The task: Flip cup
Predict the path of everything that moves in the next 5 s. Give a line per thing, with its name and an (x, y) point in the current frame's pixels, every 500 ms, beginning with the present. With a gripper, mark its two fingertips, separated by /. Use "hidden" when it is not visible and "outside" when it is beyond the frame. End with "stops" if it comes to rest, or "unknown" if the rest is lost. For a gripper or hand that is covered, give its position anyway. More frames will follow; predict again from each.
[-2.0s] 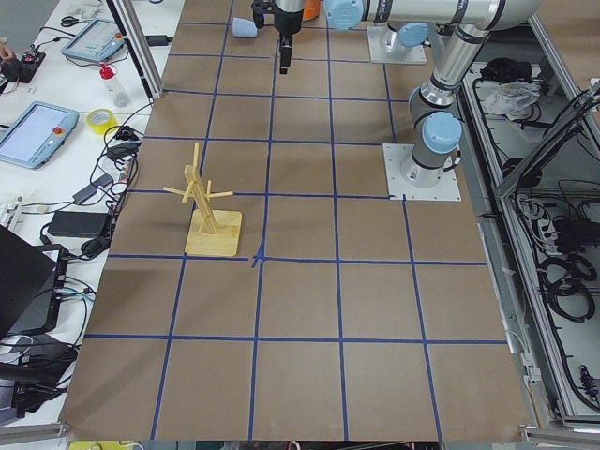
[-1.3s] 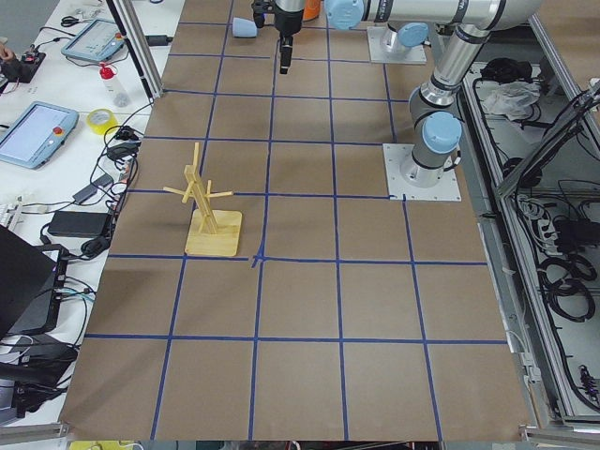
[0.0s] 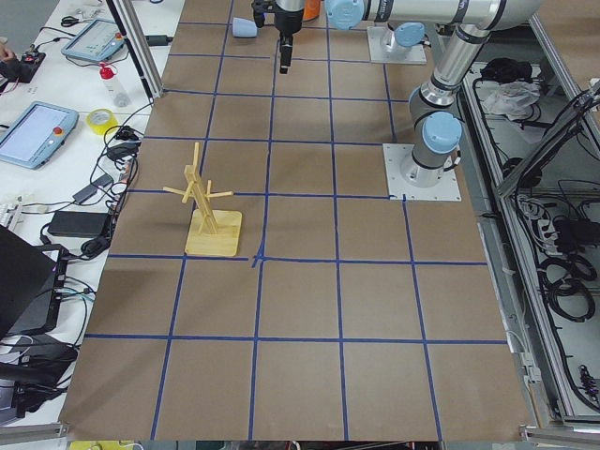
light blue cup: (245, 28) (245, 28) (245, 28) (245, 28) (245, 28) (244, 29) (241, 31) (238, 33) (235, 38) (233, 53) (233, 68)
robot's right gripper: outside (262, 2)/outside (252, 18)/(254, 4) (248, 32)/(252, 19) (247, 39)/(251, 26) (243, 41)/(247, 28) (239, 38)/(243, 26) (236, 36)/(238, 25) (236, 51)/(233, 38) (240, 71)/(231, 59) (243, 83)/(230, 71)

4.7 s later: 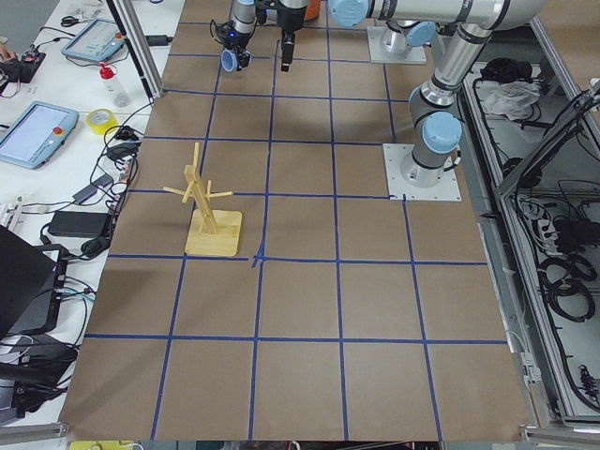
light blue cup: (232, 60) (235, 75) (240, 88) (247, 99) (249, 103) (254, 112) (255, 117) stops
robot's right gripper: (242, 76)/(231, 64) (244, 89)/(230, 77) (248, 97)/(232, 87) (256, 108)/(239, 100) (261, 116)/(244, 109) (265, 121)/(247, 114) (268, 123)/(248, 115) (263, 114)/(243, 104) (254, 82)/(235, 71) (244, 36)/(232, 23) outside

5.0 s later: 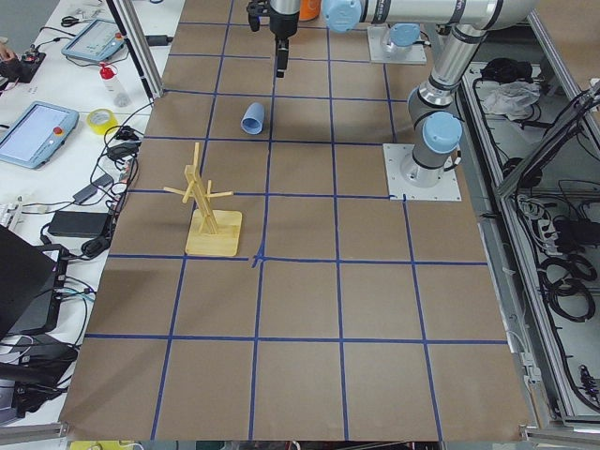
light blue cup: (253, 118) (253, 118) (253, 118) (252, 117) (248, 111) (241, 109) (222, 122) (215, 137) (212, 150) (217, 153) (217, 153)
robot's left gripper: (280, 78)/(278, 59) (259, 106)/(259, 86) (248, 125)/(252, 104) (252, 118)/(252, 95) (252, 103)/(251, 96) (241, 96)/(241, 94) (214, 120)/(214, 118) (210, 138)/(210, 137) (216, 141)/(217, 138) (224, 131)/(230, 115) (244, 86)/(250, 67)

